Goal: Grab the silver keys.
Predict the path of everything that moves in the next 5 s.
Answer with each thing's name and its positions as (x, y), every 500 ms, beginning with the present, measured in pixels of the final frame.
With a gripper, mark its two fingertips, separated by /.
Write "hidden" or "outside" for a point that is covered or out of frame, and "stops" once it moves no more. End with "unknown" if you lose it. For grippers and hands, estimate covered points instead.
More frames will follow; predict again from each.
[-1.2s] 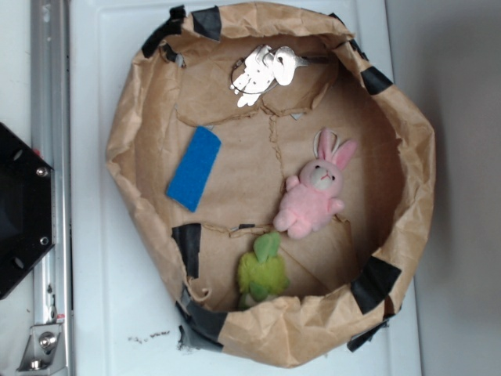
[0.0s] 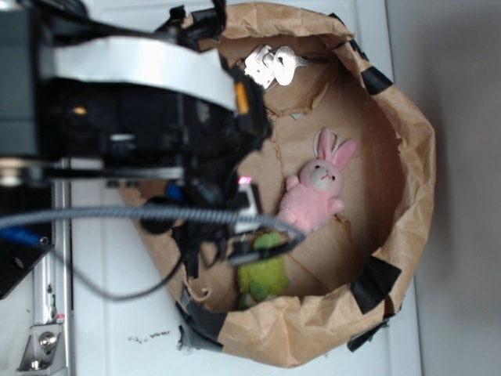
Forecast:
robot's right gripper: (228, 120)/(250, 212) (238, 115)/(270, 190) (241, 123)/(274, 194) (241, 123)/(274, 194) (249, 96)/(277, 163) (234, 75)/(255, 144) (231, 67)/(252, 135) (239, 70)/(259, 133) (249, 71)/(269, 133) (250, 80)/(265, 124) (269, 83)/(276, 102)

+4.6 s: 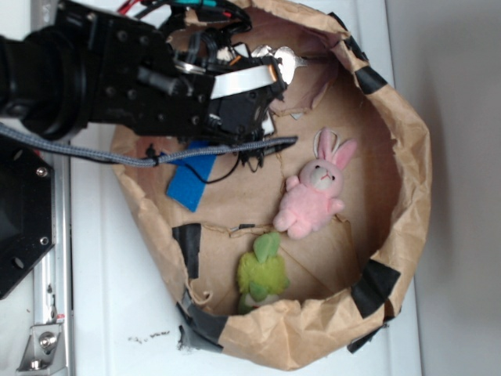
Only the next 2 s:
robot's right gripper: (252, 80)/(265, 118) (274, 81)/(280, 98) (274, 83)/(280, 99) (244, 121)/(250, 141) (275, 127)/(281, 148)

